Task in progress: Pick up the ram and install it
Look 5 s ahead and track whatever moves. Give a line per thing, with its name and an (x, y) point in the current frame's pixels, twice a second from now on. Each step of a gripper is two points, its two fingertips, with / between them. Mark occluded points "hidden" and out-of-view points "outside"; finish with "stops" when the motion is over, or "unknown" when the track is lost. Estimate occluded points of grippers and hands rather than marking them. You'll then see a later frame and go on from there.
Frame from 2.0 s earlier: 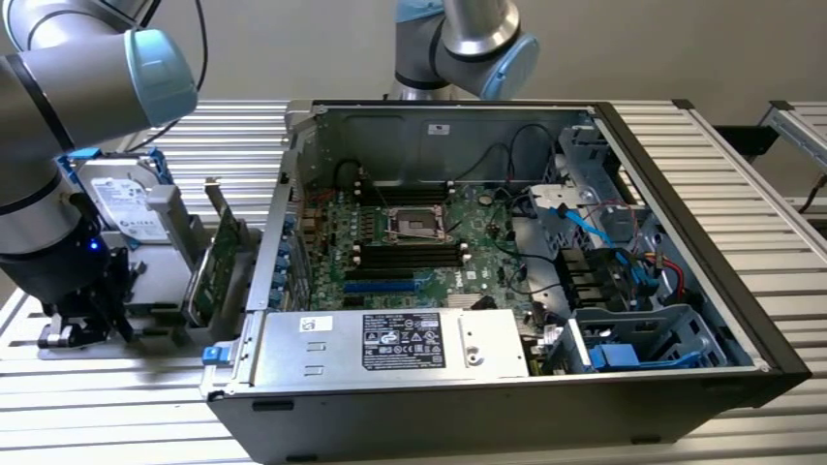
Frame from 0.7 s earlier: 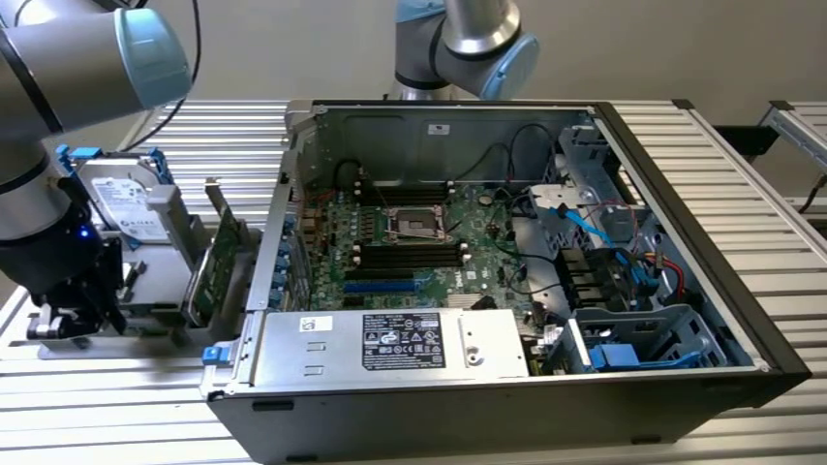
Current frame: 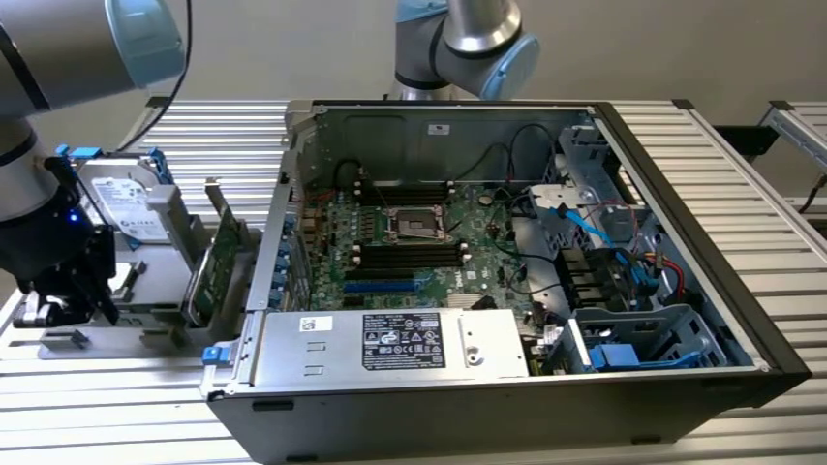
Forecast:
green RAM stick: (96, 320) (88, 311) (86, 302) (88, 293) (96, 283) (104, 274) (112, 263) (119, 252) (130, 237) (144, 224) (159, 213)
gripper: (109, 321)/(108, 324) (104, 312)/(103, 315) (102, 303)/(100, 306) (103, 293)/(102, 296) (108, 284)/(107, 287) (117, 275)/(115, 278) (128, 264)/(126, 267) (137, 252)/(136, 255) (147, 238)/(145, 241) (160, 225)/(158, 228) (176, 214)/(174, 217)

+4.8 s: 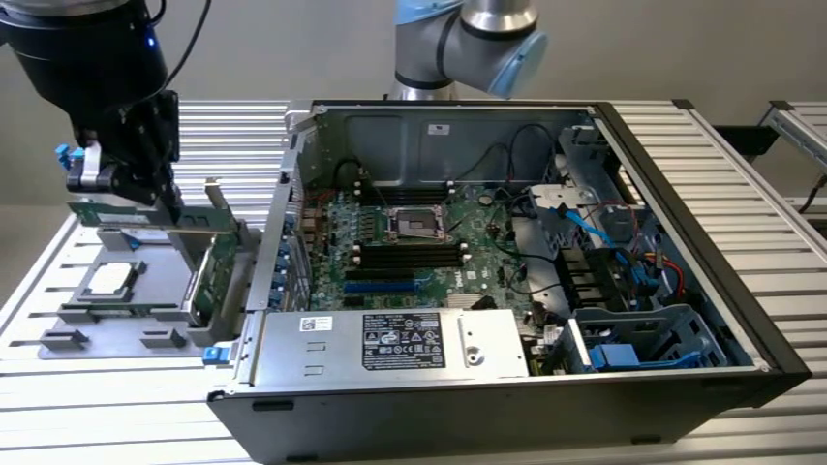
green RAM stick: (152, 217) (169, 208) (188, 201) (213, 197) (240, 194) (267, 192) (291, 189) (309, 182) (323, 176) (335, 171) (346, 168)
gripper: (169, 218)/(168, 221) (187, 209)/(186, 212) (208, 203)/(207, 206) (234, 198)/(233, 201) (261, 196)/(260, 199) (287, 194)/(287, 197) (309, 190)/(308, 193) (326, 184)/(326, 187) (339, 178)/(339, 180) (350, 172)/(350, 175) (361, 168)/(361, 171)

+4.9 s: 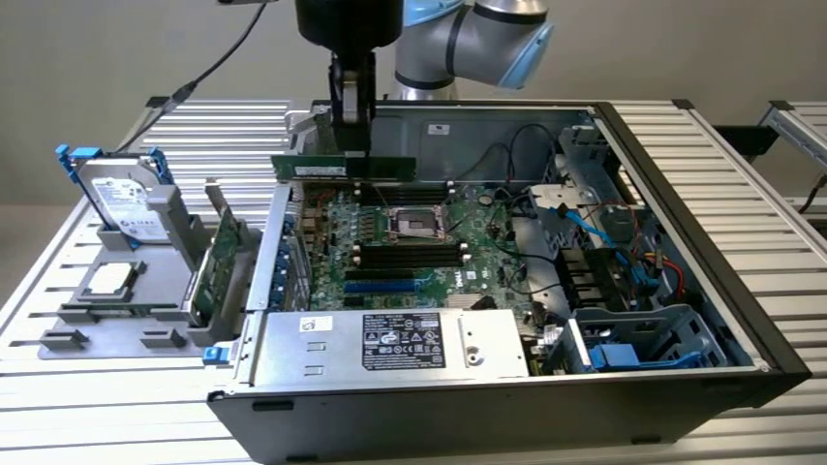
green RAM stick: (344, 168) (357, 166) (370, 165) (384, 165) (396, 166) (406, 166) (412, 164) (418, 162) stops
gripper: (359, 169)/(359, 171) (371, 166)/(371, 169) (383, 165)/(383, 168) (397, 165)/(397, 168) (410, 166)/(410, 168) (418, 166)/(419, 168) (425, 164)/(426, 167) stops

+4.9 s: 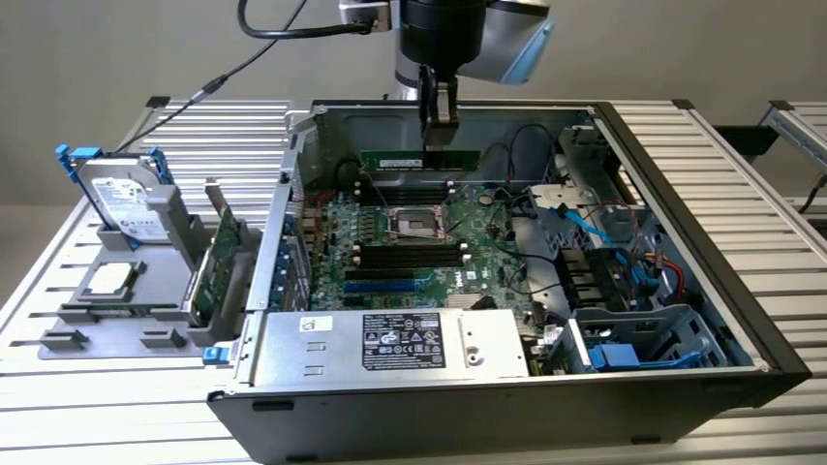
green RAM stick: (420, 161) (419, 167) (418, 172) (417, 178) (416, 183) (415, 190) (414, 195) (413, 200) (413, 206) (412, 212) (413, 217)
gripper: (430, 161)/(430, 163) (429, 163)/(429, 165) (428, 169)/(428, 171) (427, 176)/(427, 178) (426, 183)/(427, 185) (426, 189)/(426, 191) (425, 195)/(425, 197) (422, 199)/(423, 201) (421, 205)/(421, 207) (420, 211)/(421, 213) (420, 217)/(420, 219)

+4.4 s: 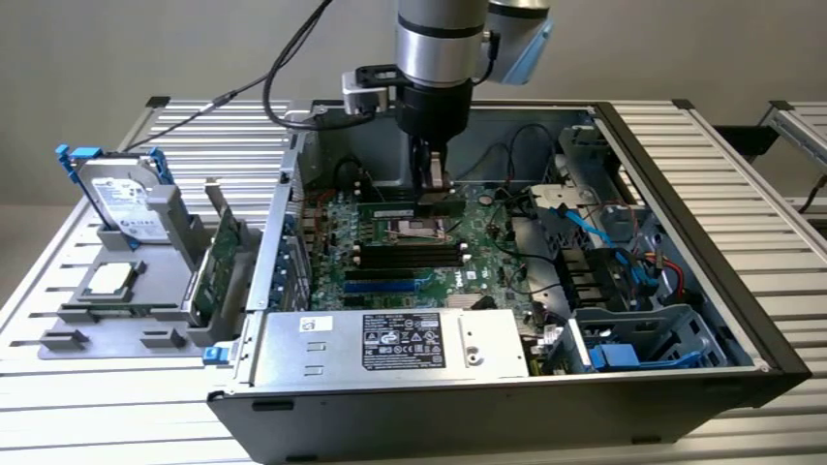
green RAM stick: (412, 211) (412, 216) (413, 222) (413, 227) (413, 233) (413, 238) (413, 242) stops
gripper: (421, 210)/(421, 212) (420, 216)/(420, 218) (422, 220)/(422, 223) (423, 225)/(423, 227) (422, 231)/(423, 233) (422, 236)/(423, 238) (422, 241)/(422, 243) stops

